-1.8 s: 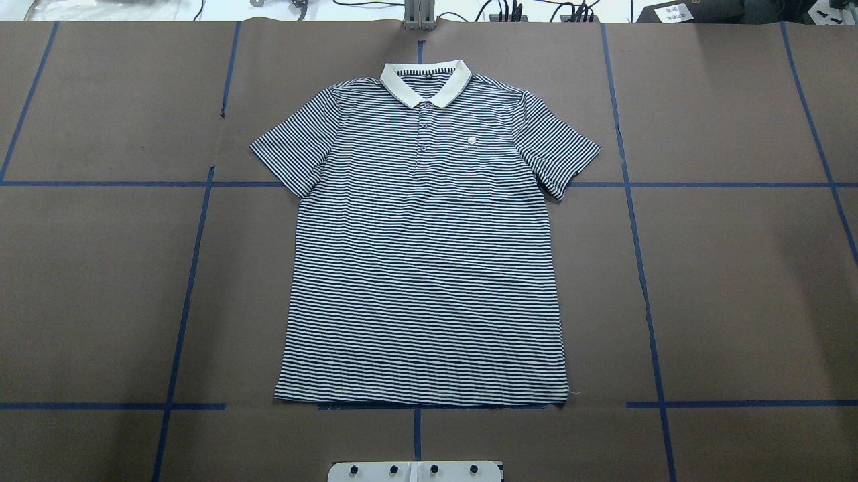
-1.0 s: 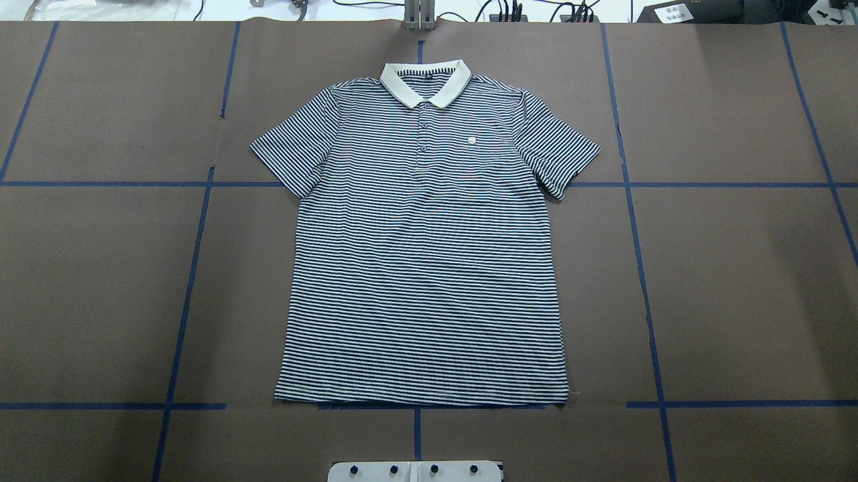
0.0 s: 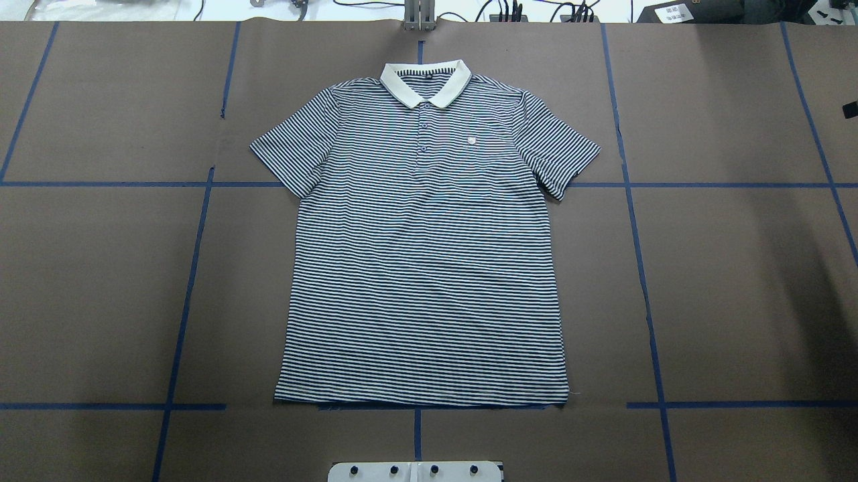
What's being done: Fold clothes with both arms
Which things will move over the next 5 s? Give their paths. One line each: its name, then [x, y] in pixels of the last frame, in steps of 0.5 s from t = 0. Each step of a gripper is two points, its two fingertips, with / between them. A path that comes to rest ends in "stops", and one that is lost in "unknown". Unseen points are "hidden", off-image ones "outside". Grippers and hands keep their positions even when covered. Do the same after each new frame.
robot's left gripper: outside outside/[17, 115] [14, 96]/[46, 120] stops
robot's right gripper: [843, 113]/outside [698, 93]/[742, 95] [594, 122]/[622, 125] [585, 140]/[608, 141] [581, 147]/[604, 148] [584, 147]/[596, 148] [562, 128]/[563, 128] [501, 119]/[502, 119] [470, 128]/[470, 128] [465, 131]/[471, 133] [458, 106]/[498, 113]

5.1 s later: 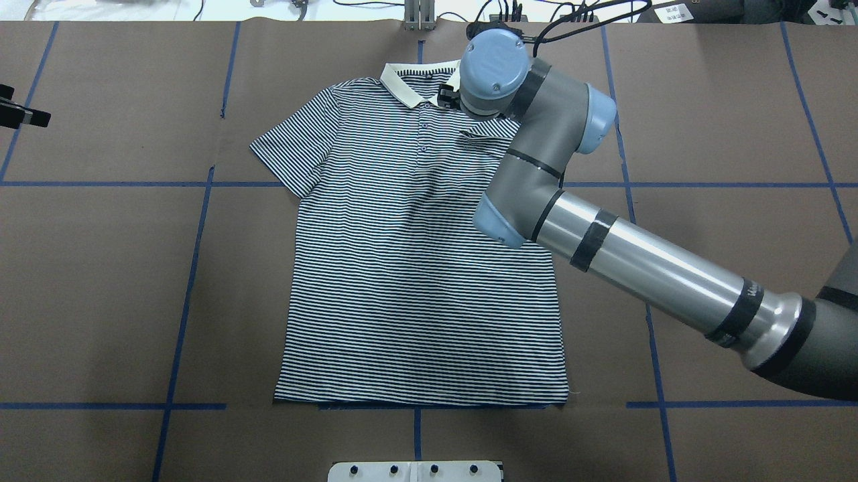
robot's left gripper: [15, 95]/[48, 120] [15, 93]/[48, 118] [16, 92]/[49, 118] [16, 92]/[49, 118] [16, 92]/[49, 117] [17, 93]/[50, 118] [19, 94]/[52, 119] [22, 96]/[55, 121] [66, 103]/[100, 123] [197, 126]/[222, 128] [238, 136]/[264, 137]
robot's right gripper: [460, 102]/[504, 110] [489, 107]/[525, 114] [518, 126]/[544, 131] [523, 135]/[544, 139] [529, 136]/[529, 136] [508, 150]/[508, 150] [493, 173]/[493, 173] [480, 181]/[505, 184] [513, 152]/[562, 152] [619, 103]/[667, 97] [655, 97]/[702, 90]

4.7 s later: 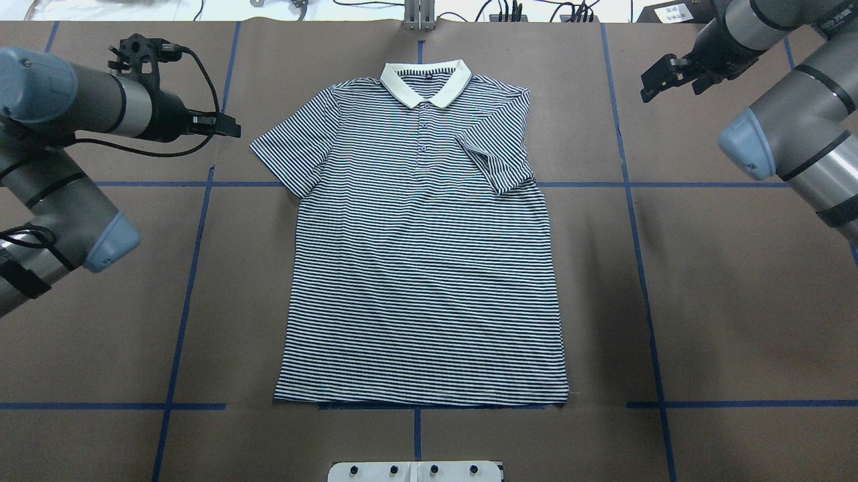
robot's left gripper: [214, 130]/[240, 132] [244, 135]/[271, 137] [247, 137]/[274, 138] [261, 139]/[267, 140] [285, 127]/[285, 127] [343, 113]/[344, 113] [369, 127]/[371, 127] [360, 126]/[400, 126] [330, 148]/[377, 153] [292, 224]/[338, 230] [266, 321]/[304, 323]
robot's right gripper: [642, 98]/[689, 91] [656, 98]/[703, 90] [659, 101]/[706, 93] [660, 101]/[706, 94] [660, 101]/[706, 93] [659, 100]/[706, 93] [659, 101]/[706, 93] [656, 99]/[703, 93] [601, 134]/[651, 139] [547, 254]/[598, 268] [547, 334]/[595, 348]

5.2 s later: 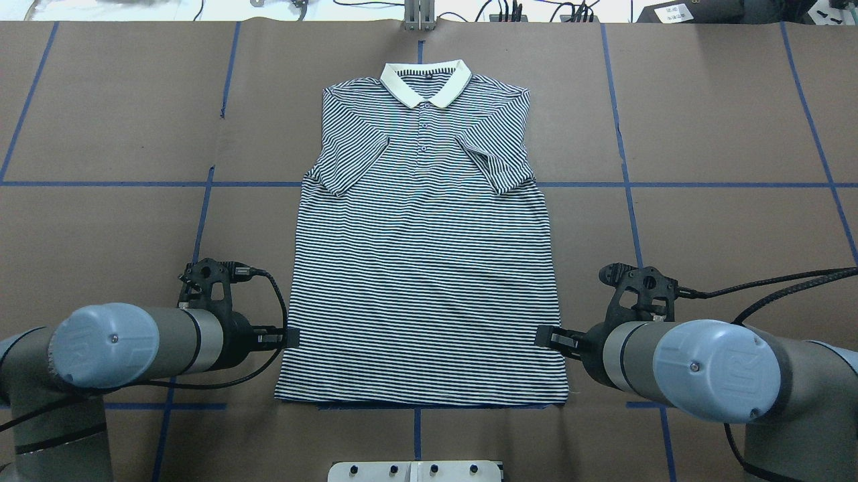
robot's left gripper: [258, 344]/[292, 344] [259, 367]/[289, 368] [269, 383]/[292, 383] [272, 385]/[292, 385] [274, 387]/[290, 387] [280, 390]/[286, 390] [283, 391]/[285, 391] [292, 390]/[293, 390] [295, 385]/[296, 385] stops
robot's right gripper: [545, 341]/[594, 355] [545, 343]/[595, 357] [545, 341]/[594, 355] [545, 341]/[595, 355] [545, 341]/[595, 355] [545, 341]/[595, 355] [546, 341]/[595, 355] [547, 343]/[579, 354] [549, 361]/[577, 370] [550, 377]/[573, 384] [553, 379]/[572, 385]

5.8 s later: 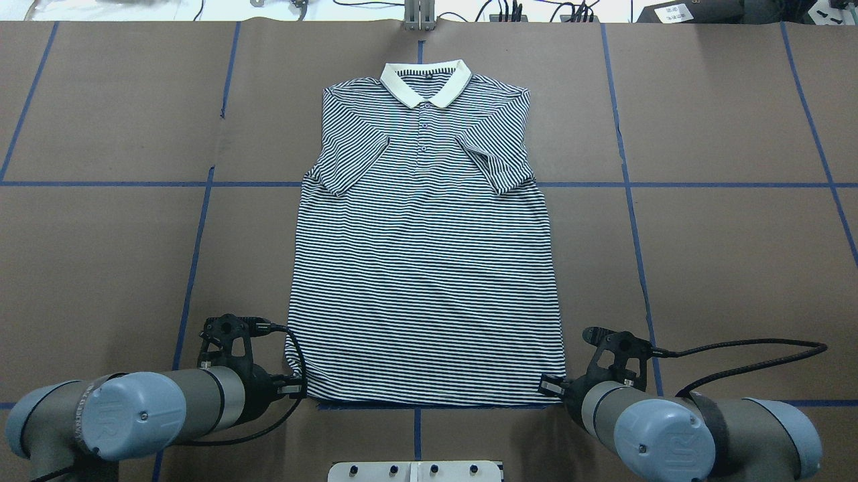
robot's left gripper: [297, 379]/[298, 379] [284, 393]/[285, 393] [235, 397]/[237, 397] [273, 238]/[274, 238] [284, 155]/[285, 155] [296, 148]/[297, 148] [298, 162]/[299, 163] [290, 167]/[310, 172] [261, 194]/[306, 205] [260, 269]/[302, 273] [283, 295]/[306, 296]
robot's right gripper: [561, 383]/[562, 383] [583, 398]/[584, 398] [631, 402]/[631, 403] [601, 281]/[601, 281] [566, 192]/[566, 192] [544, 168]/[545, 168] [548, 168]/[548, 168] [545, 160]/[561, 162] [572, 140]/[619, 138] [586, 141]/[635, 138] [587, 141]/[636, 139]

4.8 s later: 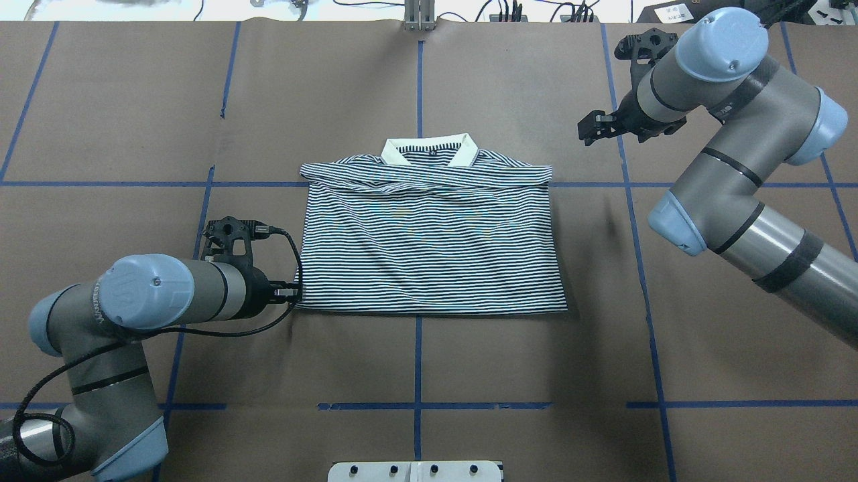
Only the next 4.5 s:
striped polo shirt: [426, 232] [426, 232] [424, 230] [421, 226] [407, 221] [369, 200] [340, 177] stops
robot's left gripper: [280, 290]/[303, 291] [288, 299]/[310, 300] [300, 306]/[303, 306] [301, 298]/[301, 298] [257, 222]/[257, 222] [249, 126]/[250, 126] [224, 79]/[232, 81] [212, 78]/[250, 91] [207, 81]/[251, 96] [209, 83]/[253, 97]
robot's right gripper: [587, 141]/[636, 138] [588, 142]/[636, 139] [588, 142]/[637, 139] [588, 142]/[637, 139] [588, 142]/[637, 140] [587, 143]/[636, 141] [576, 145]/[624, 145] [489, 148]/[532, 160] [428, 145]/[458, 161] [422, 155]/[447, 168]

